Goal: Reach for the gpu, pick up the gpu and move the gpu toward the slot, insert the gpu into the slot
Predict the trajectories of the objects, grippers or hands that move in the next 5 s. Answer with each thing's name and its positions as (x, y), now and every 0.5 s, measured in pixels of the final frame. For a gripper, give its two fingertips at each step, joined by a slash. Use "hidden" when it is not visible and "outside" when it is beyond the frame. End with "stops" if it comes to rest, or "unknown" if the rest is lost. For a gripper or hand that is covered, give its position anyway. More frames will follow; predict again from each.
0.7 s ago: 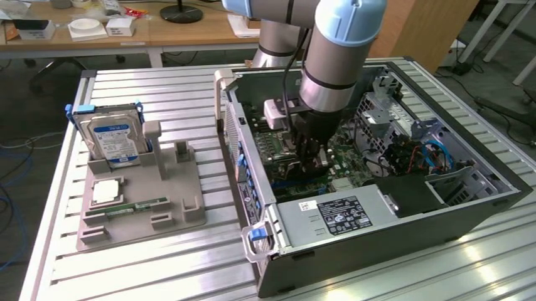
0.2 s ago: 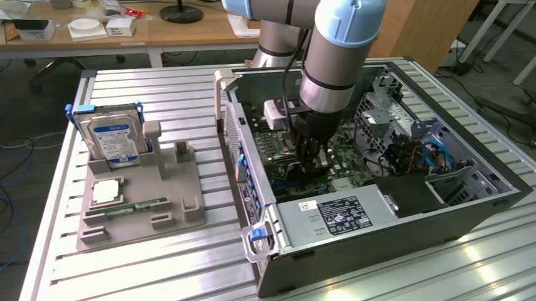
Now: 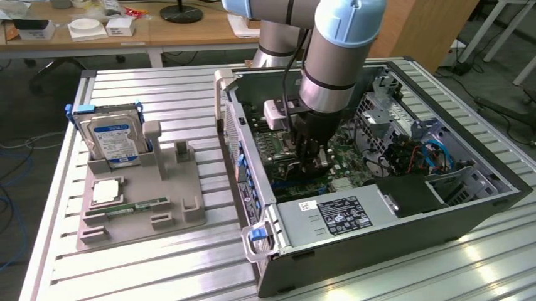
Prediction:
gripper: (299, 168)/(302, 174) (299, 168)/(302, 174) (298, 168)/(301, 175) (298, 169)/(301, 175) (298, 169)/(301, 175) (298, 169)/(301, 176) (298, 170)/(301, 176) (298, 170)/(301, 176) (298, 167)/(302, 176) (299, 161)/(303, 171) (301, 157)/(305, 166)

